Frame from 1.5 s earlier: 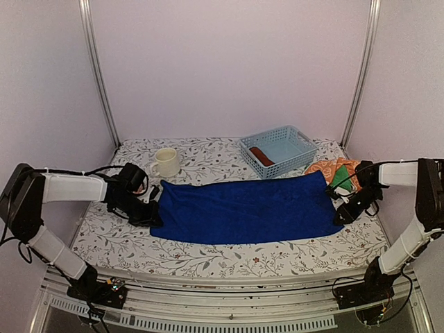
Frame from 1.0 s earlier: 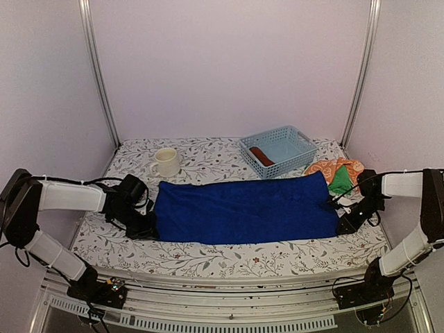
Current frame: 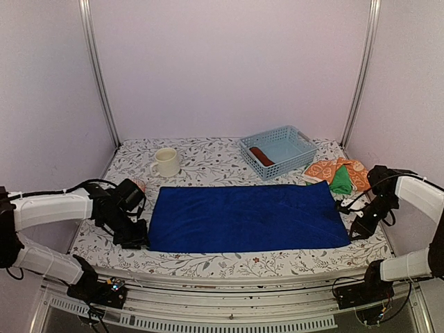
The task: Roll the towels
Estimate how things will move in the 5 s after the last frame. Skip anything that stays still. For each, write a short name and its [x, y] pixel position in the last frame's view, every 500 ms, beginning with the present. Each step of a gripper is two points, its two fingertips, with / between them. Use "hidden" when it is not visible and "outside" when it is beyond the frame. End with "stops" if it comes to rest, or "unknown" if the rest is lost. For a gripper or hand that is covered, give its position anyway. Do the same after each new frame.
blue towel: [247, 219] [247, 219] [247, 219] [247, 219] [245, 224] [245, 229] stops
robot's left gripper: [142, 248]/[150, 247] [148, 248]/[149, 248] [148, 248]/[148, 248] [148, 248]/[148, 248] [141, 249]/[141, 249] [134, 257]/[141, 256] [145, 211]/[155, 210] [161, 187]/[170, 186] stops
robot's right gripper: [350, 239]/[354, 231] [351, 254]/[354, 244] [351, 248]/[354, 239] [350, 243]/[351, 241] [354, 252]/[354, 251] [357, 261]/[358, 252] [350, 210]/[353, 203] [335, 192]/[340, 190] [328, 194]/[332, 194] [330, 190]/[330, 190] [329, 190]/[330, 190]

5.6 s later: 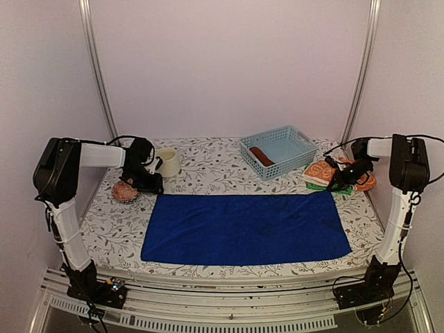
blue towel: [246, 230] [246, 230] [246, 230] [246, 230] [245, 228] [244, 223] [243, 219] [243, 219] [243, 223] [243, 228] [243, 232]
robot's left gripper: [154, 192]/[163, 193] [159, 193]/[163, 193] [159, 194]/[163, 195] [159, 196]/[163, 197] [160, 196]/[160, 196] [155, 182]/[155, 182] [153, 178]/[153, 178] [152, 183]/[152, 183] [148, 191]/[148, 191] [147, 200]/[147, 200] [145, 212]/[145, 212]
robot's right gripper: [328, 189]/[329, 189] [327, 189]/[328, 189] [327, 189]/[328, 189] [327, 189]/[328, 189] [327, 189]/[327, 189] [327, 178]/[327, 178] [327, 174]/[327, 174] [330, 175]/[331, 175] [339, 184]/[339, 184] [341, 195]/[341, 195] [350, 204]/[350, 204]

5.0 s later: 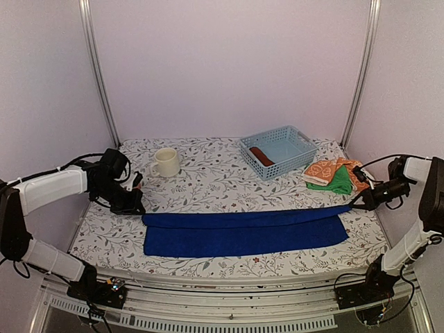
robot's left gripper: [145, 213]/[145, 213] [140, 221]/[140, 221] [137, 230]/[138, 230] [140, 236]/[140, 236] [137, 238]/[141, 238] [140, 229]/[145, 228] [153, 223]/[155, 222] [155, 216]/[155, 216] [151, 208]/[155, 207] [151, 228]/[155, 228] [151, 229]/[155, 229]
robot's right gripper: [350, 205]/[351, 205] [348, 219]/[349, 219] [348, 230]/[349, 229] [348, 235]/[349, 234] [350, 242]/[351, 239] [354, 206]/[356, 202] [339, 220]/[341, 218] [338, 227]/[341, 226] [341, 226]/[344, 223] [342, 241]/[345, 233] [342, 243]/[343, 242]

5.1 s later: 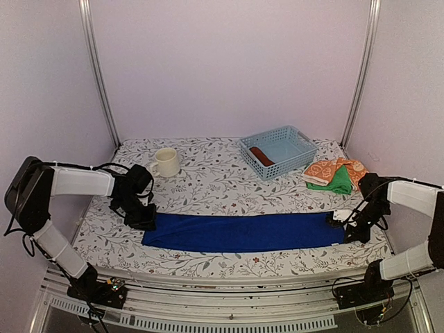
blue towel: [243, 232] [243, 232] [243, 232] [243, 232] [243, 232] [244, 233] [244, 233] [244, 233] [247, 230] [250, 227] [252, 225]
robot's left gripper: [151, 229]/[155, 229] [150, 228]/[154, 228] [150, 227]/[154, 227] [150, 227]/[154, 227] [150, 226]/[154, 226] [149, 225]/[153, 224] [152, 213]/[157, 212] [158, 218]/[161, 218] [159, 221]/[162, 221] [160, 221]/[163, 221] [162, 211]/[165, 211]
robot's right gripper: [345, 241]/[345, 240] [349, 245]/[349, 239] [343, 245]/[343, 234] [341, 248]/[341, 242] [345, 242]/[345, 241] [348, 249]/[348, 248] [346, 236]/[345, 221] [330, 219]/[334, 214] [332, 214]/[334, 213] [328, 186]/[345, 175] [346, 193]/[353, 192]

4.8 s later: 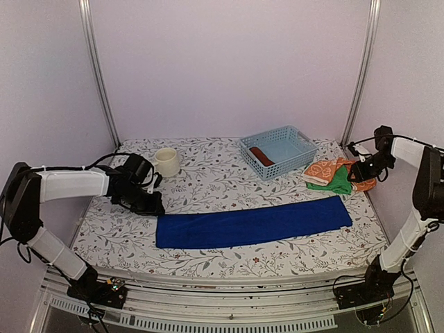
blue towel: [252, 225] [252, 225] [252, 225] [252, 225] [252, 225] [257, 225] [267, 224] [263, 224] [255, 224] [247, 225] [241, 225]
robot's left gripper: [162, 213]/[165, 213] [161, 211]/[165, 211] [160, 211]/[164, 211] [160, 211]/[164, 211] [160, 212]/[164, 212] [160, 212]/[163, 213] [160, 212]/[163, 212] [160, 213]/[164, 213] [162, 216]/[166, 216] [168, 224]/[172, 224] [172, 229]/[175, 229]
robot's right gripper: [348, 178]/[356, 176] [343, 202]/[349, 201] [341, 212]/[348, 209] [341, 209]/[348, 206] [340, 208]/[348, 206] [342, 210]/[344, 209] [357, 198]/[358, 198] [328, 204]/[328, 204] [297, 211]/[298, 212] [266, 207]/[267, 207] [235, 215]/[235, 215]

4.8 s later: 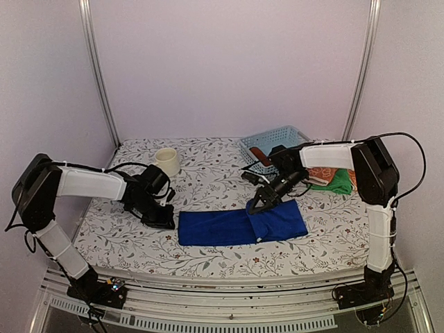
blue towel: [243, 225] [238, 225] [233, 225] [231, 225] [230, 225] stops
robot's left gripper: [171, 228]/[175, 228] [172, 228]/[175, 229] [171, 230]/[174, 230] [173, 231]/[175, 231] [173, 230]/[175, 230] [173, 230]/[175, 230] [173, 230]/[175, 230] [166, 228]/[169, 228] [171, 206]/[176, 206] [193, 218]/[197, 217] [184, 233]/[189, 233]
robot's right gripper: [249, 213]/[250, 213] [219, 210]/[219, 210] [201, 215]/[202, 215] [193, 213]/[193, 213] [189, 219]/[189, 219] [187, 216]/[187, 217] [185, 217]/[186, 218] [185, 200]/[189, 206] [225, 156]/[229, 154] [256, 199]/[260, 195] [259, 215]/[264, 212]

